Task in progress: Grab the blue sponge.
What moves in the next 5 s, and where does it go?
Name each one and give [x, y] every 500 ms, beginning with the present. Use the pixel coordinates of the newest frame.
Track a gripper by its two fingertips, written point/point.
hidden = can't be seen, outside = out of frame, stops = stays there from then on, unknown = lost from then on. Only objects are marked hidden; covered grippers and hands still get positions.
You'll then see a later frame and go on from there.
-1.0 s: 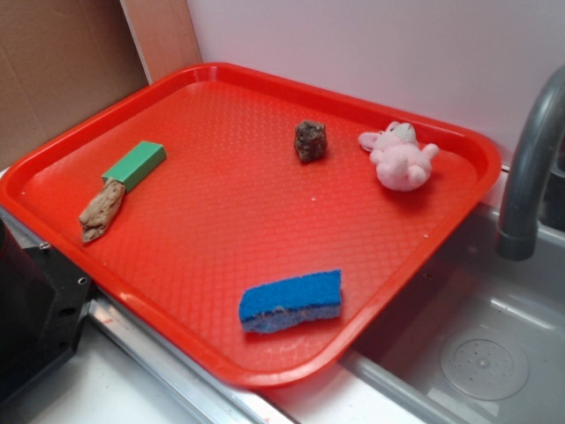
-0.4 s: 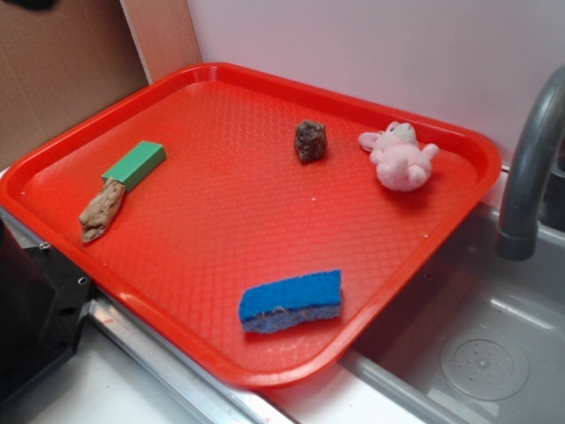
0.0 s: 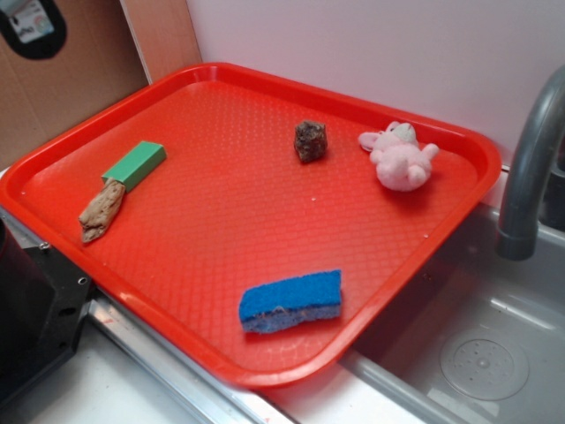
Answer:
blue sponge: [290, 302] [290, 302] [290, 302] [292, 306] [300, 323] [287, 322] [287, 322] [287, 322] [297, 316] [280, 288] [276, 283]
robot's right gripper: [51, 26]/[72, 45] [167, 112]/[191, 149] [259, 236]/[276, 291] [273, 306]/[279, 381] [254, 345]/[262, 402] [198, 249]/[210, 265] [222, 156]/[259, 189] [227, 265]/[276, 309] [251, 307]/[301, 352] [187, 218]/[238, 252] [230, 215]/[255, 265]

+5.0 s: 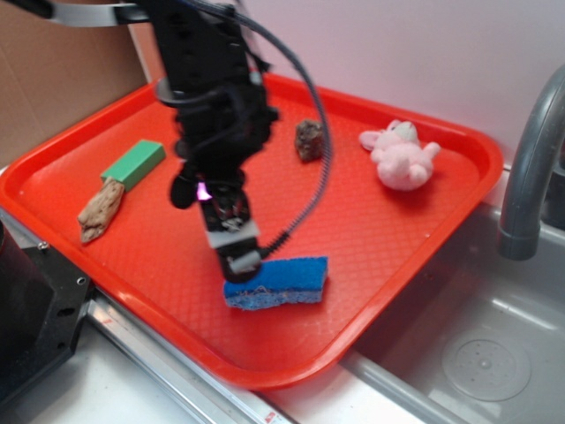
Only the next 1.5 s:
blue sponge: [276, 283] [251, 251] [227, 220] [207, 194]
robot's right gripper: [230, 215]/[255, 265] [286, 254]/[289, 316] [263, 286]/[269, 329] [171, 154]/[190, 180]

